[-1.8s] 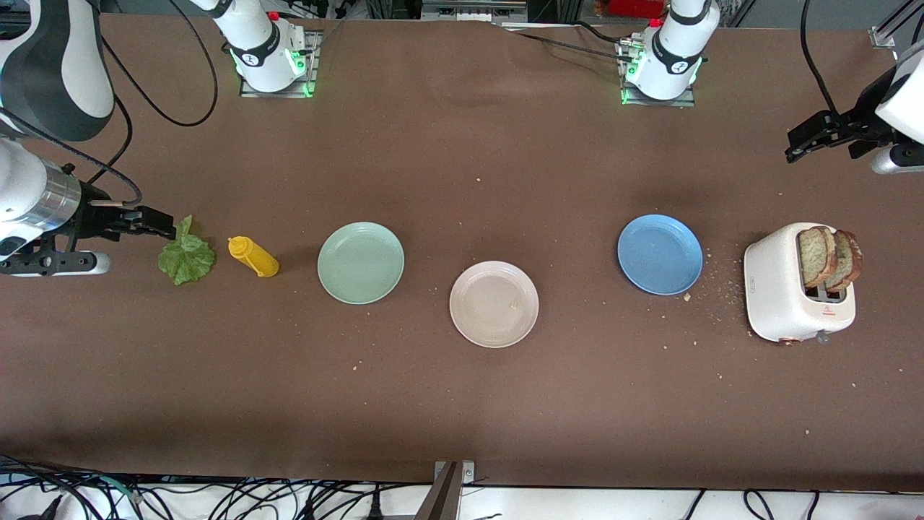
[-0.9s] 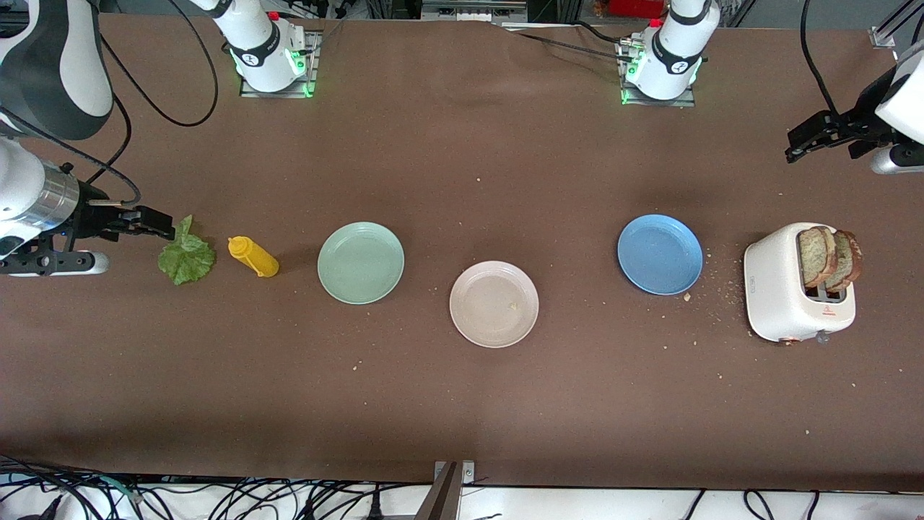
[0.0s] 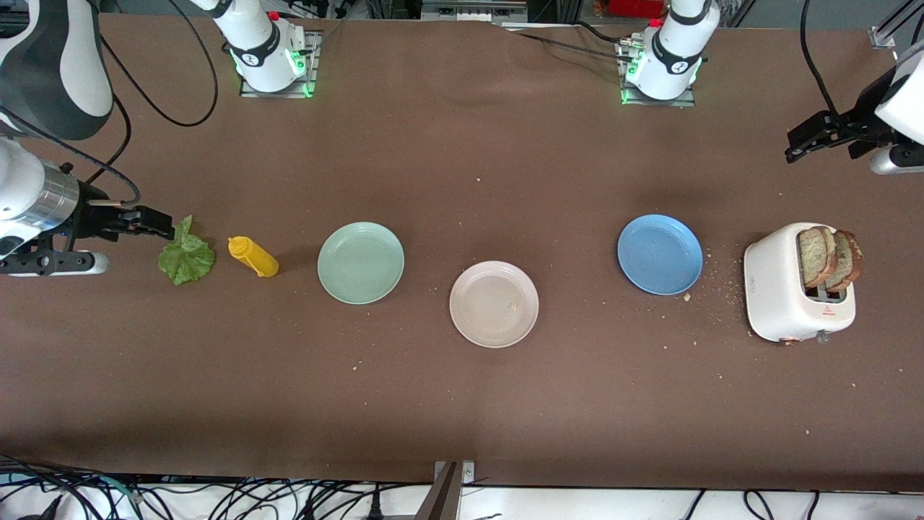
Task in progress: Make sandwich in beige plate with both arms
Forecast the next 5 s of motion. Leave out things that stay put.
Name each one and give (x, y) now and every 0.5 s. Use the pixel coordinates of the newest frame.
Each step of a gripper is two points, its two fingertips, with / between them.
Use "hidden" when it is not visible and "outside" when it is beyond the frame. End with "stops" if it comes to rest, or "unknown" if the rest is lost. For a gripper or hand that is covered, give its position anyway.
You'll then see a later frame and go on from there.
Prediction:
robot's left gripper: (788, 157)/(847, 153) (788, 157)/(847, 153) (788, 157)/(847, 154) (788, 157)/(847, 153) (788, 157)/(846, 154) (787, 158)/(846, 154) (787, 158)/(845, 154) (786, 159)/(845, 155) (786, 159)/(845, 155) (779, 168)/(836, 164) (769, 181)/(824, 177)

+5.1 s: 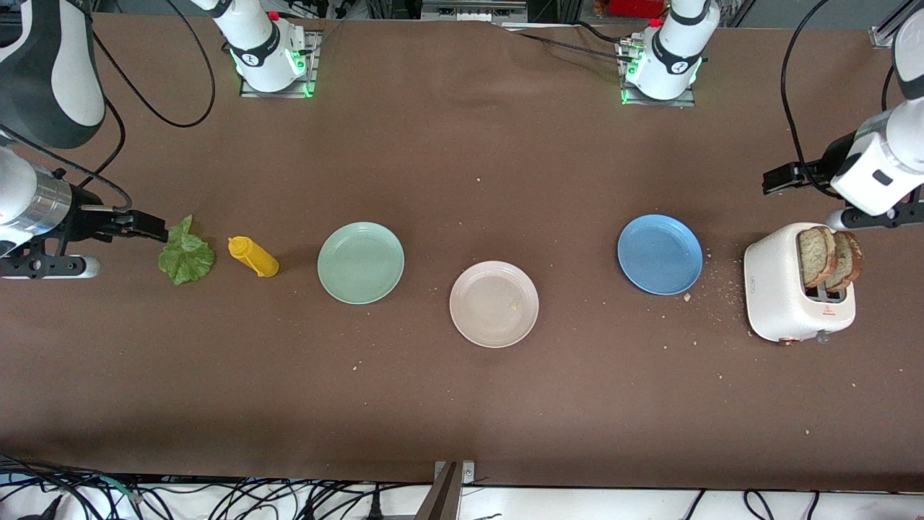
bread slice: (816, 257) (816, 257) (816, 257) (816, 257) (819, 255) (839, 244) (794, 246) (663, 265) (531, 284) (500, 290) (492, 298)
robot's left gripper: (765, 188)/(819, 184) (786, 220)/(835, 215) (798, 239)/(844, 239) (796, 251)/(840, 251) (802, 253)/(817, 252) (844, 240)/(849, 240) (805, 233)/(809, 234) (637, 257)/(639, 258) (533, 281)/(535, 281) (508, 287)/(510, 287) (495, 294)/(500, 294)
robot's right gripper: (112, 237)/(163, 237) (112, 237)/(163, 237) (112, 237)/(163, 237) (111, 237)/(162, 237) (111, 237)/(161, 238) (111, 237)/(161, 238) (111, 237)/(161, 238) (111, 237)/(161, 237) (103, 248)/(149, 233) (132, 261)/(162, 229) (168, 268)/(185, 228)

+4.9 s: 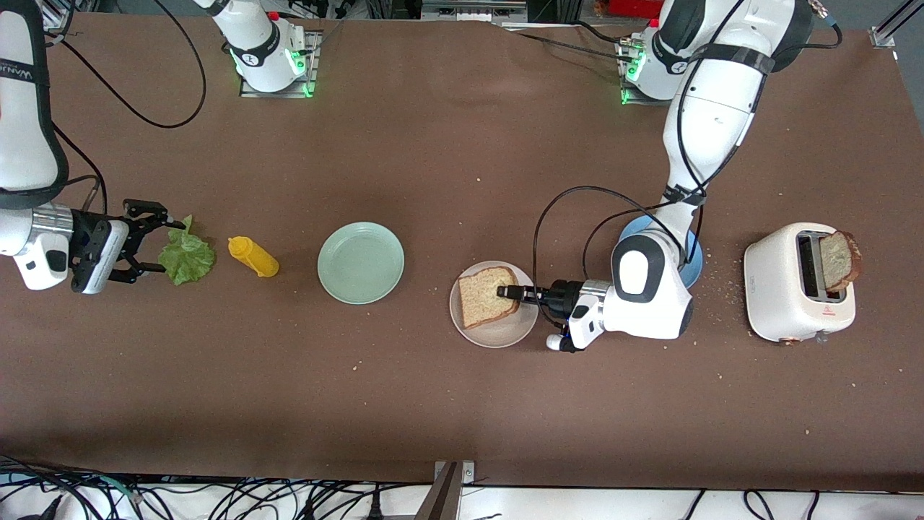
bread slice: (488, 296) (517, 307) (538, 311) stops
beige plate: (494, 303) (516, 306) (533, 307) stops
yellow mustard bottle: (253, 256) (253, 256) (253, 256) (253, 256) (253, 256) (254, 262) (260, 275) (266, 289) (308, 295) (368, 295) (419, 278)
robot's left gripper: (496, 290)/(499, 291) (518, 301)/(540, 304) (584, 300)/(619, 303) (618, 295)/(656, 296) (692, 273)/(739, 273) (721, 253)/(770, 252) (752, 246)/(803, 241) (784, 235)/(838, 230) (808, 201)/(865, 197) (787, 196)/(842, 193) (812, 199)/(869, 192)
robot's right gripper: (164, 267)/(182, 228) (191, 275)/(200, 234) (219, 276)/(223, 237) (232, 278)/(235, 240) (253, 281)/(255, 243) (267, 279)/(269, 250) (271, 280)/(272, 267) (282, 293)/(284, 284) (306, 298)/(310, 288) (346, 294)/(351, 286) (395, 285)/(400, 278)

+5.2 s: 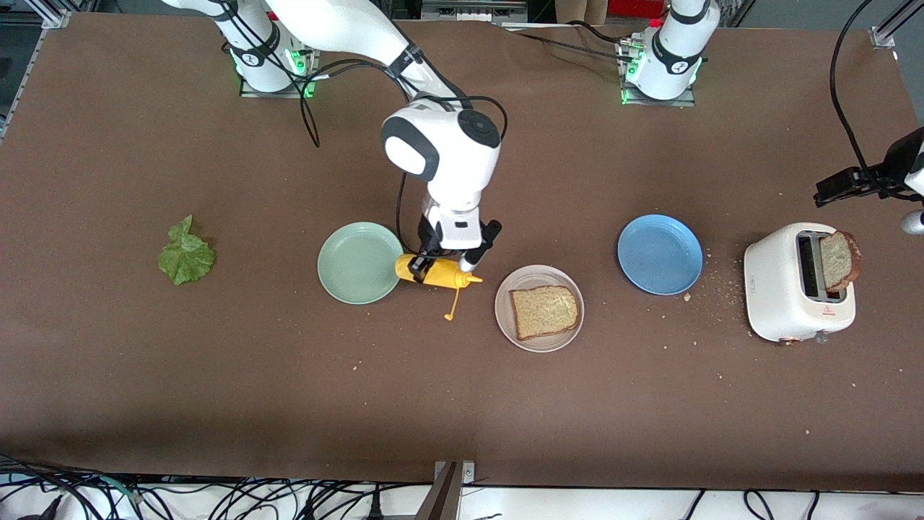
bread slice: (840, 260) (840, 260) (840, 260) (840, 260) (840, 260) (840, 260) (840, 260) (840, 260) (842, 262) (844, 260) (824, 244)
yellow mustard bottle: (436, 272) (459, 268) (471, 265) (435, 285) (395, 308) (336, 318) (255, 305) (249, 273) (251, 258) stops
robot's left gripper: (818, 201)/(876, 193) (851, 202)/(909, 189) (864, 201)/(922, 186) (864, 201)/(921, 186) (863, 201)/(920, 187) (842, 213)/(896, 199) (822, 233)/(873, 220) (817, 262)/(863, 253) (828, 261)/(848, 257) (857, 256)/(863, 254) (833, 236)/(837, 236)
robot's right gripper: (418, 281)/(422, 275) (441, 279)/(444, 274) (453, 274)/(455, 271) (451, 281)/(452, 278) (397, 316)/(401, 309) (303, 319)/(309, 310) (262, 304)/(264, 294) (266, 276)/(266, 268) (269, 262)/(270, 254) (272, 260)/(273, 252) (268, 269)/(272, 241)

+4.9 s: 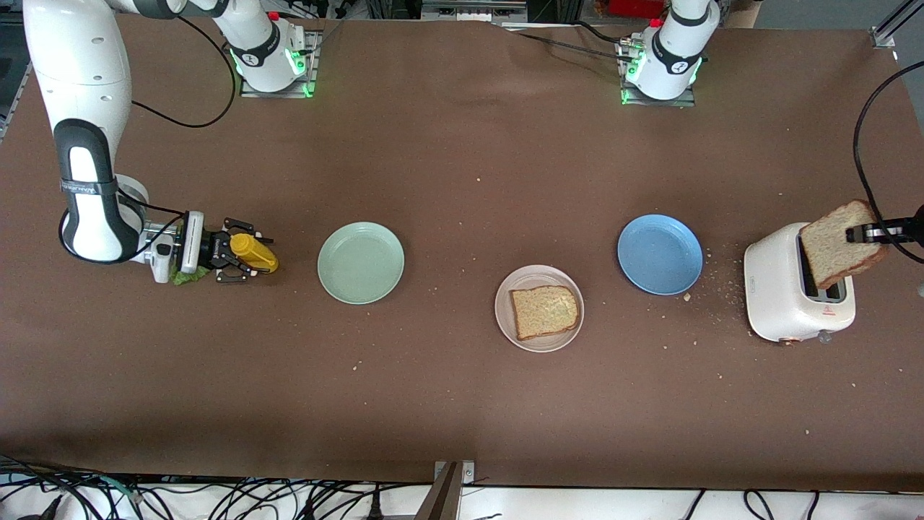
bread slice: (842, 243) (712, 253) (707, 255) (716, 265) stops
green lettuce leaf: (186, 254) (186, 254) (186, 254) (186, 254) (186, 254) (186, 254) (186, 254) (186, 254) (183, 257) (173, 261) (157, 254)
robot's left gripper: (848, 235)/(852, 235) (715, 244)/(719, 245) (710, 248)/(713, 248) (721, 259)/(724, 259) stops
robot's right gripper: (270, 268)/(273, 242) (246, 268)/(251, 232) (195, 269)/(200, 232) (111, 262)/(131, 225) (62, 231)/(107, 212) (119, 244)/(161, 235) (146, 244)/(186, 240) (173, 259)/(209, 257) (188, 265)/(199, 264) (193, 269)/(195, 268) (170, 266)/(172, 265)

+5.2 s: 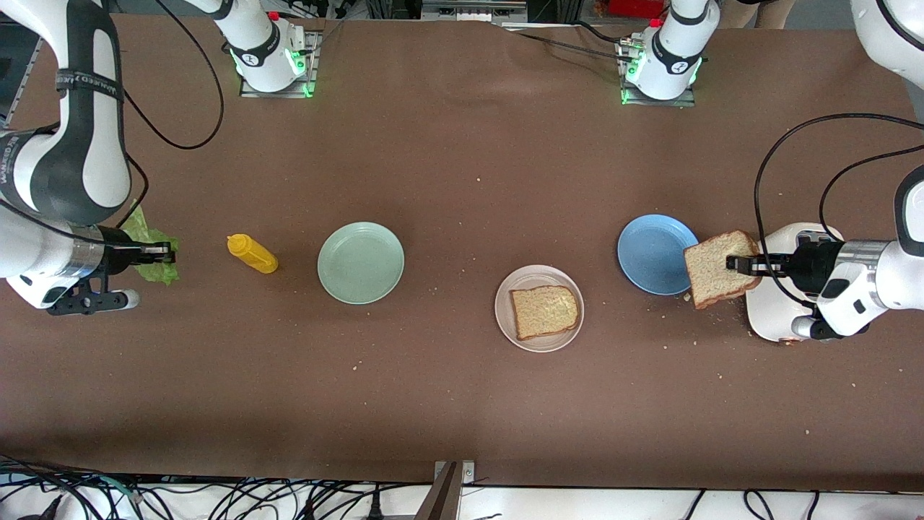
bread slice: (722, 267) (722, 267) (722, 267) (722, 267) (722, 267) (722, 267) (722, 267) (722, 267) (717, 274) (648, 283) (563, 290)
green lettuce leaf: (150, 248) (262, 245) (358, 251) (432, 270) (507, 289) (526, 292) (532, 293) (536, 294) (536, 304) stops
robot's left gripper: (727, 261)/(730, 261) (726, 261)/(730, 261) (726, 262)/(730, 261) (726, 262)/(729, 262) (726, 262)/(729, 262) (726, 262)/(729, 262) (726, 262)/(729, 262) (726, 262)/(729, 262) (724, 264)/(727, 263) (642, 287)/(645, 287) (566, 290)/(568, 290)
robot's right gripper: (169, 258)/(171, 258) (266, 247)/(269, 248) (372, 279)/(374, 281) (462, 305)/(462, 307) (502, 312)/(501, 314) (510, 315)/(509, 317) (519, 304)/(518, 306) (518, 302)/(517, 310) (518, 289)/(511, 322) (502, 295)/(498, 334) (424, 282)/(441, 321)

